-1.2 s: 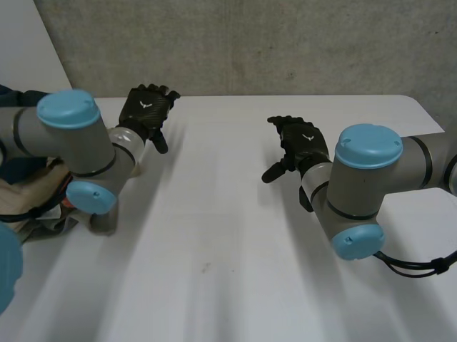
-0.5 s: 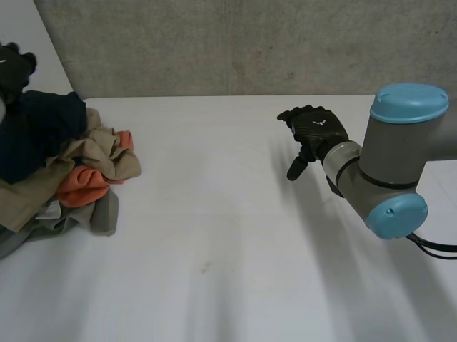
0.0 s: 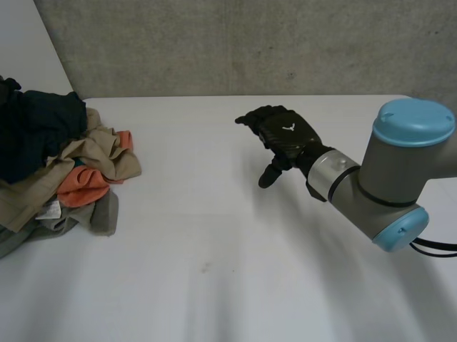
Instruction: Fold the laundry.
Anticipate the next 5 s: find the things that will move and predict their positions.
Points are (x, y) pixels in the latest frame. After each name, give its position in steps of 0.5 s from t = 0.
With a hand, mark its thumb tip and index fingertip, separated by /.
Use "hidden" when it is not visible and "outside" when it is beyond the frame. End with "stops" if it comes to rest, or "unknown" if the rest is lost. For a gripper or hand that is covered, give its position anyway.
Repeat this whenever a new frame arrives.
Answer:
dark navy shorts: (39, 134) (109, 160) (179, 186) (248, 212) (249, 208) (250, 204) (255, 205) (261, 210) (263, 193) (265, 151) (267, 126)
left robot hand: (10, 145)/(19, 87) (62, 162)/(75, 101) (115, 179)/(130, 115) (167, 197)/(185, 129) (178, 198)/(195, 148) (189, 199)/(205, 168) (182, 205)/(197, 168) (153, 224)/(163, 163) (146, 217)/(150, 167) (166, 162)/(171, 127) (179, 129)/(186, 104)
right robot hand: (262, 185)/(236, 121) (287, 187)/(259, 126) (312, 188)/(282, 131) (336, 190)/(304, 135) (332, 205)/(307, 166) (328, 220)/(310, 197) (340, 228)/(313, 197) (322, 206)/(273, 160) (269, 156)/(224, 125) (291, 100)/(263, 73) (311, 70)/(294, 44)

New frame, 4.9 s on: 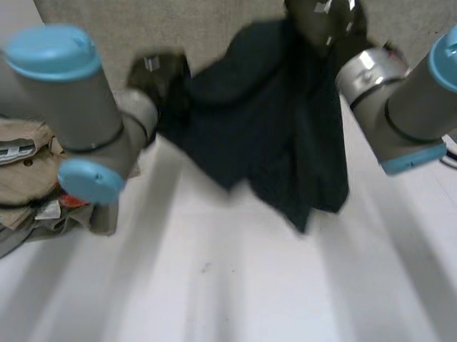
dark navy shorts: (268, 118) (263, 159) (258, 200) (258, 200) (239, 121) (232, 146) (230, 228) (229, 227) (229, 227) stops
left robot hand: (182, 118)/(188, 95) (168, 177)/(179, 137) (154, 236)/(171, 178) (165, 254)/(176, 206) (133, 85)/(144, 66) outside (122, 103)/(125, 36) (145, 176)/(150, 124) (167, 249)/(175, 211) (181, 301)/(190, 275) (181, 325)/(191, 302)
right robot hand: (308, 56)/(294, 32) (321, 130)/(292, 91) (334, 204)/(289, 150) (293, 221)/(266, 193) (316, 87)/(298, 59) outside (307, 111)/(283, 45) (316, 157)/(295, 109) (325, 202)/(307, 173) (327, 229)/(310, 210) (317, 227)/(300, 207)

